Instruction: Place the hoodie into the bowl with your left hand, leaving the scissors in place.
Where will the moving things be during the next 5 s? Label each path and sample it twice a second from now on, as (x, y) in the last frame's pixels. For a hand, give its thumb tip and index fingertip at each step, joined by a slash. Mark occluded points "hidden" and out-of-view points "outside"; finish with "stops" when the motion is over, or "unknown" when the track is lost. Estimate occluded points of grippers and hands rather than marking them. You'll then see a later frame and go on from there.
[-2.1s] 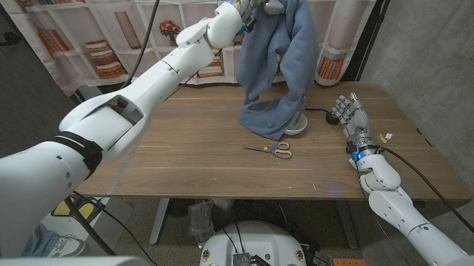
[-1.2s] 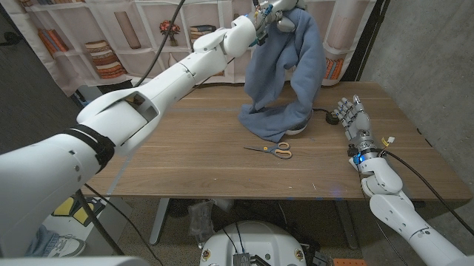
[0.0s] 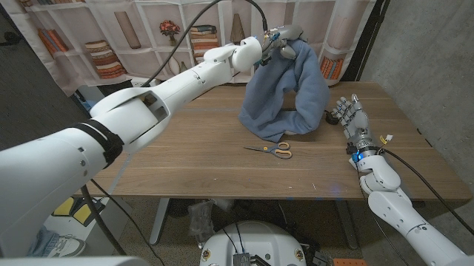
blue hoodie: (285, 93) (286, 98) (287, 102) (288, 105) (288, 108) (288, 111) (289, 114) (289, 116) (289, 118) stops
left robot hand: (295, 58)/(305, 41) (296, 64)/(308, 49) (298, 71)/(309, 56) (299, 77)/(310, 63) (297, 83)/(310, 70) (298, 88)/(309, 75) (298, 94)/(310, 81) (298, 99)/(310, 86) (298, 102)/(310, 90) (297, 105)/(309, 93) (297, 107)/(309, 95)

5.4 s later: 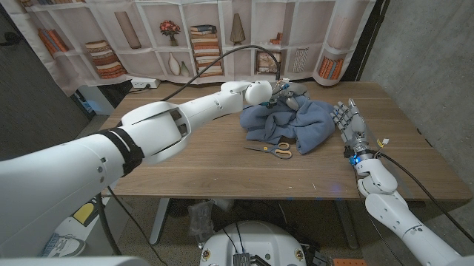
left robot hand: (297, 109)/(309, 98) (298, 110)/(309, 98) (299, 111)/(309, 98) (300, 112)/(310, 97) (301, 112)/(311, 97) (303, 112)/(313, 96) (305, 112)/(315, 95) (306, 112)/(317, 94) (306, 114)/(315, 94) (306, 112)/(313, 91) (308, 109)/(314, 86)

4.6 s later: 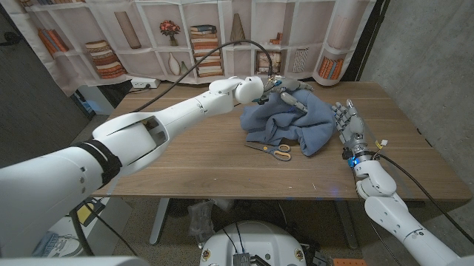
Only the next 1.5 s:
left robot hand: (307, 112)/(313, 90) (309, 108)/(314, 85) (310, 103)/(314, 79) (310, 96)/(314, 72)

